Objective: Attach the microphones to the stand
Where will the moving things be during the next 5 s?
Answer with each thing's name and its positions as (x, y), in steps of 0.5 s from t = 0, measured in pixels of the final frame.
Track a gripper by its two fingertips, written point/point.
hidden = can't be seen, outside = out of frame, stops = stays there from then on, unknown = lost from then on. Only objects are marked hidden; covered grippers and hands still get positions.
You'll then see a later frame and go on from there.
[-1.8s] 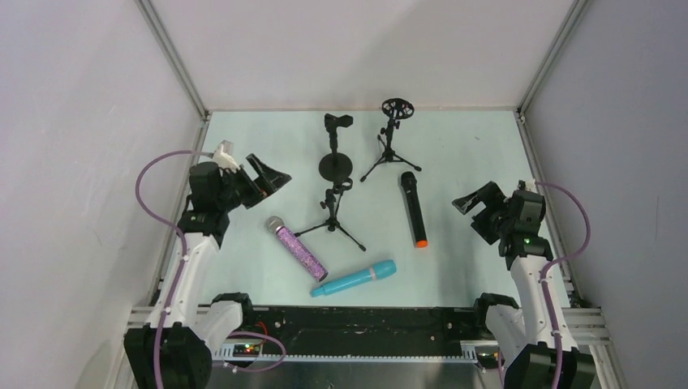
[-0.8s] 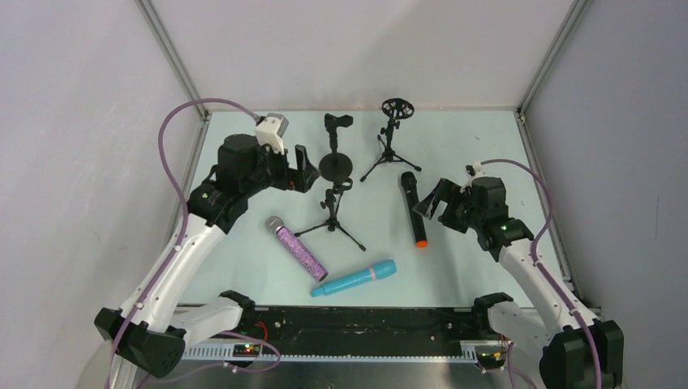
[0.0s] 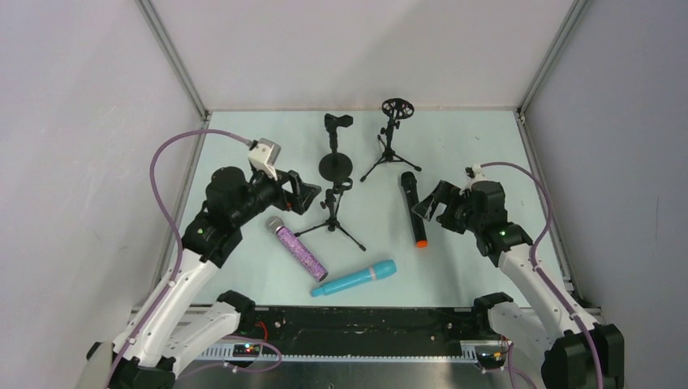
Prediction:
black tripod stand with small ring clip: (332, 215) (332, 215) (332, 215) (332, 215) (332, 215) (333, 215) (339, 219) (349, 220) (359, 220) (365, 220) (365, 219)
robot's left gripper: (294, 175)/(320, 187) (300, 180)/(324, 194) (307, 173)/(329, 193) (322, 179)/(344, 194) (330, 183)/(346, 193) (339, 188)/(347, 193) (346, 192)/(353, 199) (362, 195)/(368, 203) (373, 196)/(378, 204) (378, 196)/(381, 205) (374, 185)/(385, 212)

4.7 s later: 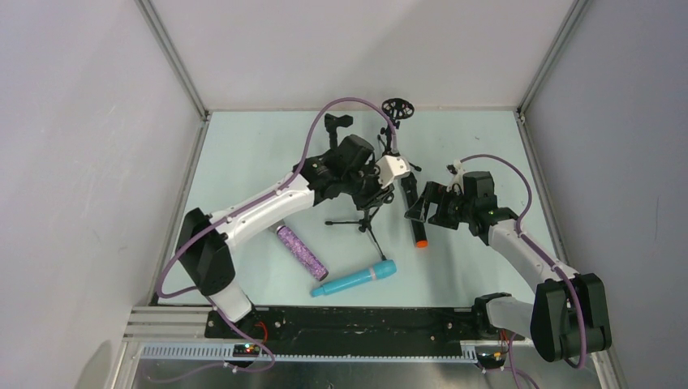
blue microphone: (356, 278) (356, 278) (356, 278) (356, 278) (356, 278) (356, 278) (356, 278) (356, 278) (358, 273) (360, 265) (367, 225)
robot's left gripper: (378, 194)/(382, 205) (374, 180)/(386, 209) (351, 142)/(374, 172) (305, 157)/(336, 182) (316, 204)/(341, 226) (329, 239)/(349, 261) (336, 268)/(353, 291) (336, 271)/(349, 294) (344, 281)/(348, 289) (349, 268)/(354, 277) (355, 231)/(361, 239)
robot's right gripper: (406, 214)/(428, 219) (406, 214)/(428, 219) (406, 214)/(428, 220) (407, 216)/(429, 221) (408, 216)/(430, 222) (412, 228)/(434, 233) (417, 232)/(439, 238) (418, 232)/(440, 239) (418, 232)/(440, 239) (420, 229)/(441, 236) (425, 217)/(446, 224)

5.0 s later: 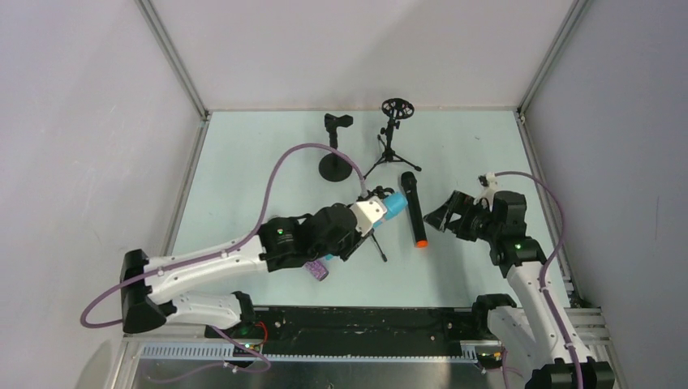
blue microphone: (368, 226) (358, 198) (356, 202) (370, 209) (374, 209) (374, 208) (374, 208) (388, 200) (414, 199) (422, 205) (426, 208)
robot's left gripper: (355, 231)/(361, 240) (350, 210)/(358, 217) (354, 215)/(360, 220) (370, 223)/(373, 229) (374, 224)/(377, 229) (375, 222)/(378, 227) (370, 213)/(381, 229) (342, 196)/(358, 211) (330, 199)/(354, 210) (359, 197)/(374, 222) (365, 181)/(377, 210)
robot's right gripper: (425, 217)/(446, 224) (424, 203)/(442, 208) (410, 198)/(424, 196) (378, 205)/(384, 193) (362, 209)/(364, 200) (362, 202)/(363, 197) (361, 204)/(364, 199) (377, 191)/(381, 189) (404, 191)/(410, 189) (413, 200)/(420, 199) (415, 201)/(422, 199)

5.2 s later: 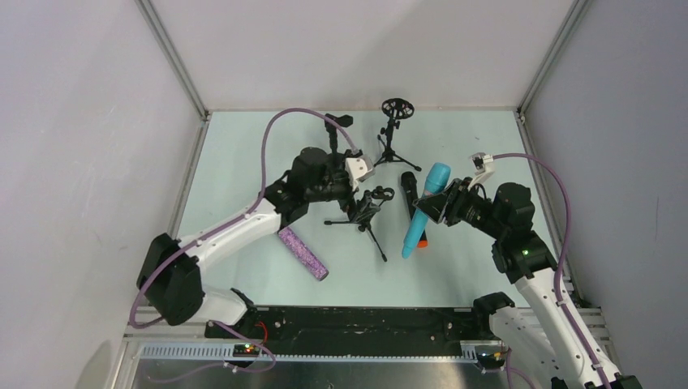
black tripod stand with small ring clip: (365, 219) (365, 218) (364, 217) (365, 223) (366, 243) (370, 253) stops
robot's left gripper: (368, 179)/(380, 208) (373, 187)/(379, 207) (375, 193)/(378, 204) (377, 198)/(382, 208) (380, 222)/(385, 234) (385, 230)/(389, 242) (377, 223)/(388, 254) (382, 205)/(396, 238) (368, 171)/(391, 192) (304, 162)/(327, 158) (268, 144)/(296, 141)

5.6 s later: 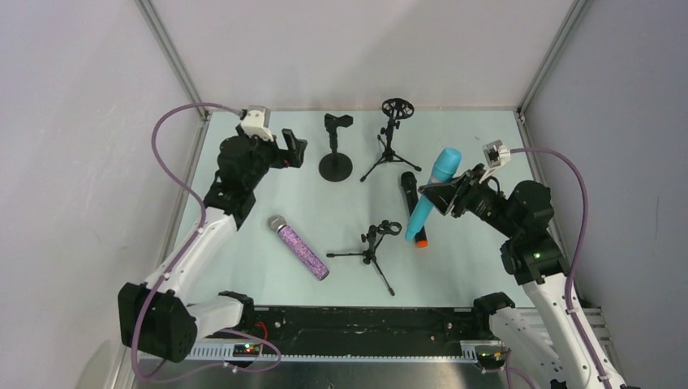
blue microphone: (434, 192) (421, 183) (414, 178) (418, 182) (422, 189) (419, 191) (415, 194) (411, 197) stops
robot's left gripper: (275, 137)/(305, 141) (284, 150)/(312, 152) (284, 153)/(312, 156) (286, 155)/(313, 157) (287, 156)/(314, 157) (292, 159)/(317, 160) (294, 160)/(319, 161) stops
robot's right gripper: (420, 186)/(427, 183) (405, 178)/(413, 172) (398, 173)/(406, 167) (406, 180)/(415, 172) (407, 187)/(415, 179) (404, 189)/(413, 181) (400, 192)/(409, 184) (395, 198)/(404, 189) stops

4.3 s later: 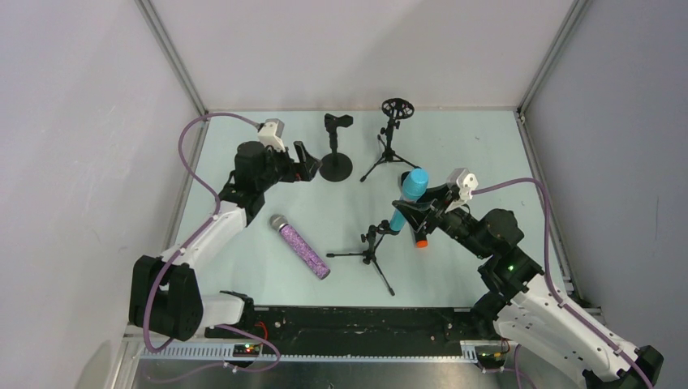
robot's left gripper: (295, 161)/(320, 162) (297, 161)/(322, 163) (297, 161)/(322, 163) (297, 161)/(322, 163) (298, 162)/(323, 163) (298, 162)/(323, 163) (298, 162)/(323, 163) (298, 162)/(323, 163) (298, 162)/(322, 163) (297, 161)/(322, 163) (300, 147)/(323, 154)
robot's right gripper: (393, 201)/(401, 191) (392, 201)/(401, 192) (392, 201)/(401, 192) (392, 201)/(401, 192) (392, 201)/(400, 192) (393, 201)/(401, 192) (392, 201)/(400, 193) (393, 202)/(401, 194) (384, 226)/(396, 211) (385, 240)/(404, 218) (396, 239)/(418, 223)

